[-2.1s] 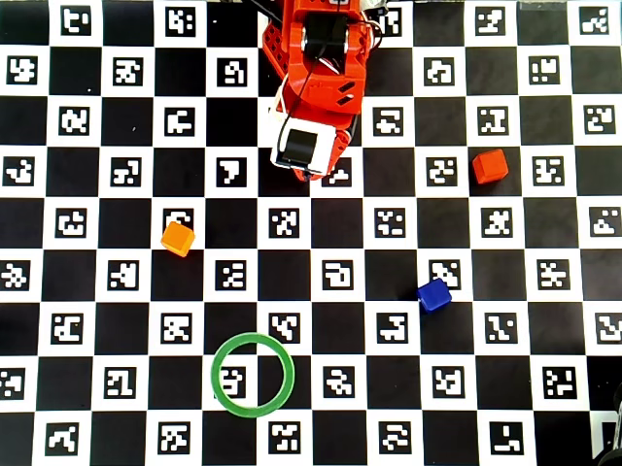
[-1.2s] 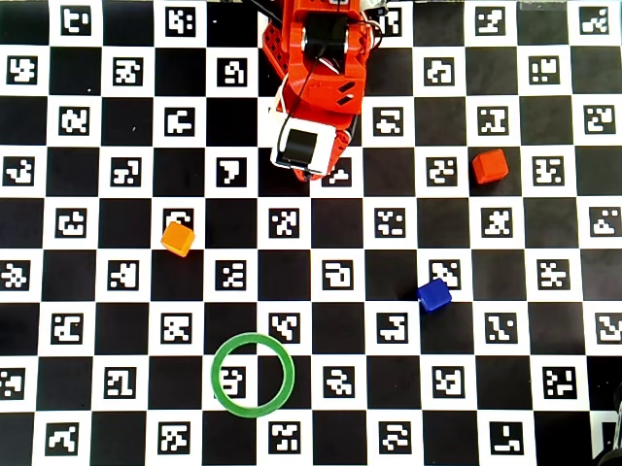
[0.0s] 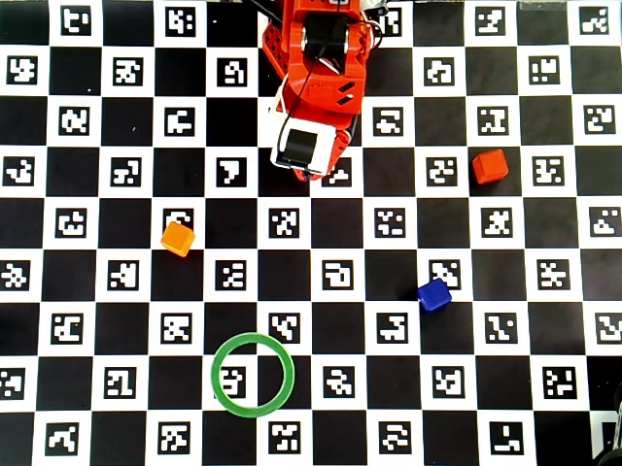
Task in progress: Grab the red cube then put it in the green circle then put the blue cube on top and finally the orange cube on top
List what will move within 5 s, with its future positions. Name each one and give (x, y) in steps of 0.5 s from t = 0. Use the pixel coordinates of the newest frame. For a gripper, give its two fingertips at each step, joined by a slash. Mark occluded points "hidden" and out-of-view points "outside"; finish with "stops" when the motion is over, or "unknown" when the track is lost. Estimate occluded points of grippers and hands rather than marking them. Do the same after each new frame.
red robot gripper: (310, 178)/(302, 176) (310, 178)/(302, 176) (326, 173)/(318, 167) (390, 172)/(377, 143) (461, 165)/(442, 120) (508, 191)/(491, 118) (524, 204)/(510, 124) (519, 213)/(504, 135) (515, 218)/(498, 142) (511, 222)/(491, 149) (503, 216)/(485, 153)

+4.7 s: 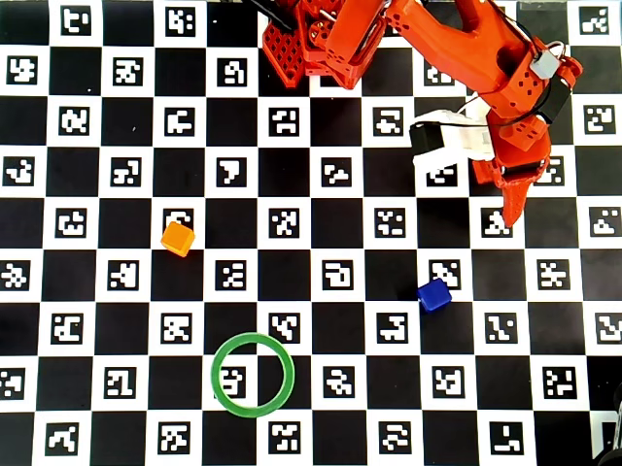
red robot gripper: (509, 224)/(489, 151) (498, 211)/(483, 154) (487, 198)/(477, 157) (462, 203)/(454, 172) (402, 243)/(395, 211) (350, 276)/(343, 243) (308, 329)/(304, 297) (265, 366)/(262, 335) (256, 384)/(254, 353) (256, 394)/(255, 362) (256, 396)/(255, 362)

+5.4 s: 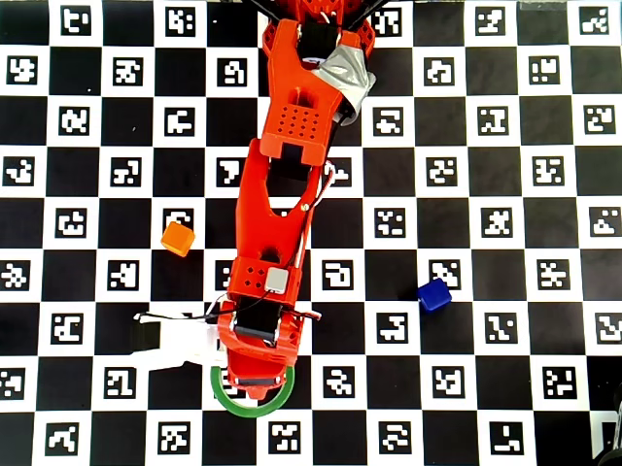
red robot gripper: (257, 395)/(256, 361) (258, 408)/(257, 355) (276, 395)/(275, 341) (322, 366)/(320, 309) (392, 335)/(384, 268) (440, 325)/(425, 257) (471, 321)/(450, 256) (464, 324)/(440, 269) (464, 331)/(439, 277) (466, 334)/(439, 279) (461, 326)/(438, 279)

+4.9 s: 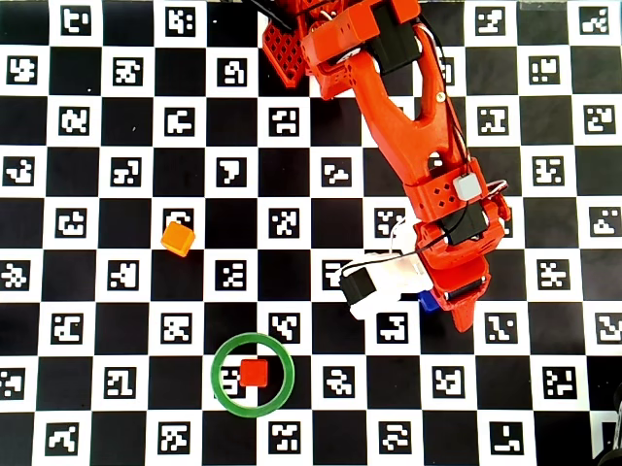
blue cube: (433, 295) (433, 294) (435, 290) (409, 293) (362, 301) (316, 310) hidden hidden hidden hidden hidden
red robot gripper: (462, 329)/(438, 279) (456, 315)/(438, 279) (455, 306)/(440, 275) (426, 310)/(414, 278) (377, 321)/(369, 287) (328, 332)/(325, 296) (302, 371)/(299, 336) (278, 385)/(276, 351) (263, 390)/(262, 357) stops

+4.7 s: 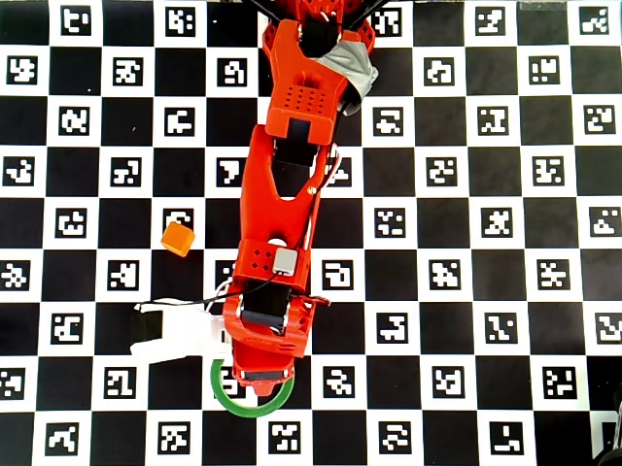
red robot gripper: (262, 392)/(261, 359) (261, 394)/(261, 360) (261, 397)/(262, 360) (261, 414)/(263, 354) (266, 399)/(270, 332) (271, 383)/(278, 310) (207, 322)/(222, 243) (167, 297)/(189, 227) (154, 287)/(178, 221) (157, 289)/(180, 224) (161, 279)/(180, 225)

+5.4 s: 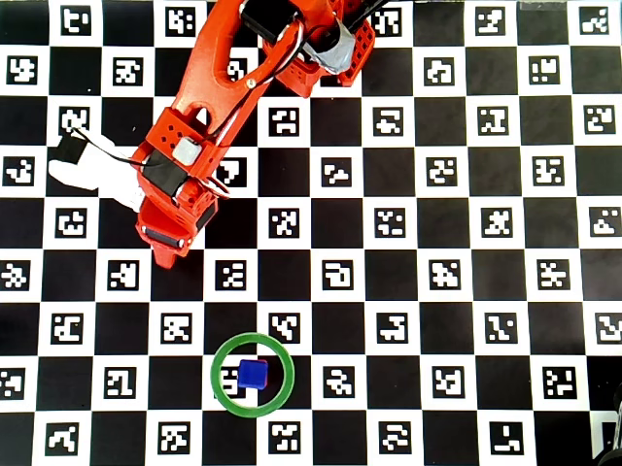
red robot gripper: (163, 265)/(180, 224) (168, 256)/(181, 225) (177, 256)/(188, 225) (202, 273)/(212, 242) (233, 310)/(239, 275) (270, 349)/(274, 314) (271, 374)/(275, 338) (257, 384)/(262, 348) (246, 390)/(252, 356) stops

